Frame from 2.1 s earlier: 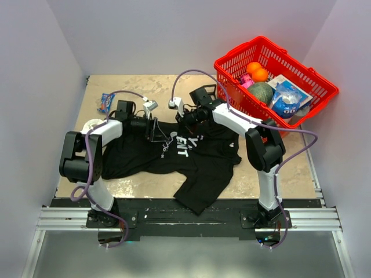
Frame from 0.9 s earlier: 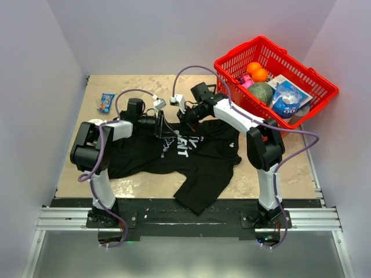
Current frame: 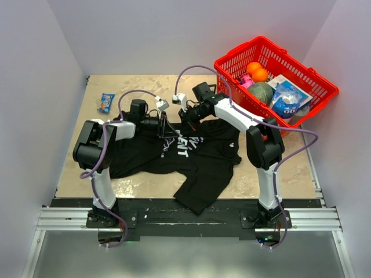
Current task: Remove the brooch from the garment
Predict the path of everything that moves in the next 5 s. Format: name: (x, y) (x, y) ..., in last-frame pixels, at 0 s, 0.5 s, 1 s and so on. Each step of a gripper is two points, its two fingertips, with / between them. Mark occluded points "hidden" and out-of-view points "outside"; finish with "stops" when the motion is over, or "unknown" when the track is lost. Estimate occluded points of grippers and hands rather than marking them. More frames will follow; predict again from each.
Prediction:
small round brooch: (177, 132) (178, 133) (177, 131) (177, 132) (174, 138) stops
robot's left gripper: (178, 133)/(179, 135) (179, 134)/(180, 135) (169, 126)/(172, 130) (161, 132)/(166, 134) (160, 136)/(165, 138) (160, 138)/(165, 140) (163, 143)/(166, 144) (166, 143)/(169, 143) (170, 142)/(172, 139) stops
robot's right gripper: (181, 133)/(182, 133) (182, 133)/(182, 133) (182, 132)/(182, 132) (181, 130)/(181, 130) (178, 139)/(178, 139) (181, 139)/(181, 139) (177, 137)/(177, 137) (176, 138)/(176, 138) stops

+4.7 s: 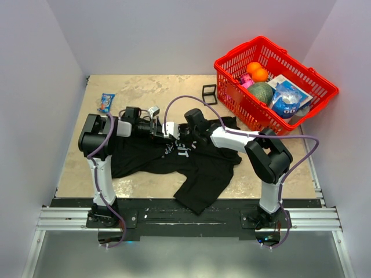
robot's left gripper: (172, 141)/(173, 138) (173, 141)/(173, 139) (173, 144)/(174, 141) (164, 143)/(168, 140) (157, 143)/(162, 142) (162, 144)/(166, 143) (164, 135)/(168, 134) (161, 136)/(166, 135) (159, 130)/(163, 130) (161, 126)/(165, 126) (162, 127)/(166, 127)
robot's right gripper: (176, 140)/(176, 140) (176, 140)/(176, 140) (176, 144)/(176, 138) (184, 135)/(185, 131) (173, 136)/(173, 135) (176, 152)/(176, 152) (185, 135)/(185, 134) (171, 145)/(171, 144) (177, 148)/(177, 148) (178, 135)/(178, 134) (178, 145)/(178, 145)

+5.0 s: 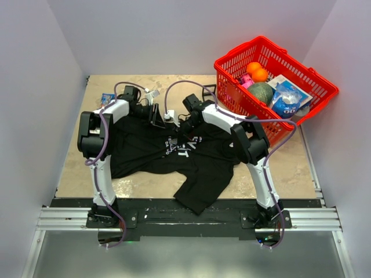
small round brooch: (174, 141) (175, 141) (175, 141) (175, 141) (175, 140) (175, 128) (167, 115) (170, 121) (171, 123) (172, 125) (173, 128)
robot's left gripper: (162, 127)/(166, 127) (167, 135)/(169, 135) (168, 139)/(171, 137) (172, 139)/(175, 137) (177, 139)/(177, 139) (175, 125)/(175, 125) (164, 115)/(164, 115) (169, 123)/(169, 123) (170, 122)/(169, 122) (171, 125)/(171, 125) (171, 127)/(171, 126)
robot's right gripper: (178, 145)/(178, 145) (179, 144)/(179, 143) (176, 147)/(176, 146) (176, 146)/(176, 146) (177, 146)/(177, 145) (193, 151)/(194, 150) (190, 128)/(191, 124) (183, 130)/(184, 119) (179, 127)/(176, 119) (178, 128)/(175, 121) (177, 130)/(175, 124)

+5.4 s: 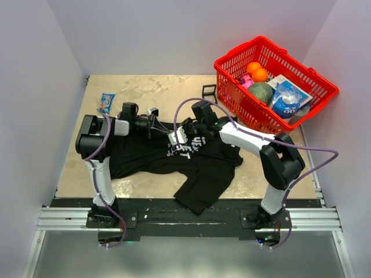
small round brooch: (172, 133) (172, 134) (171, 133) (173, 127) (193, 95) (182, 99) (182, 103) (181, 104) stops
robot's left gripper: (170, 133)/(170, 133) (170, 134)/(170, 134) (171, 133)/(171, 133) (169, 138)/(170, 124) (168, 103)/(173, 102) (171, 95)/(174, 103) (176, 98)/(177, 102) (179, 101)/(180, 103) (180, 103)/(180, 104) stops
robot's right gripper: (177, 134)/(174, 128) (176, 135)/(174, 130) (174, 135)/(173, 131) (175, 129)/(175, 128) (195, 98)/(195, 98) (184, 102)/(184, 102) (184, 106)/(184, 105) (183, 107)/(183, 107) stops

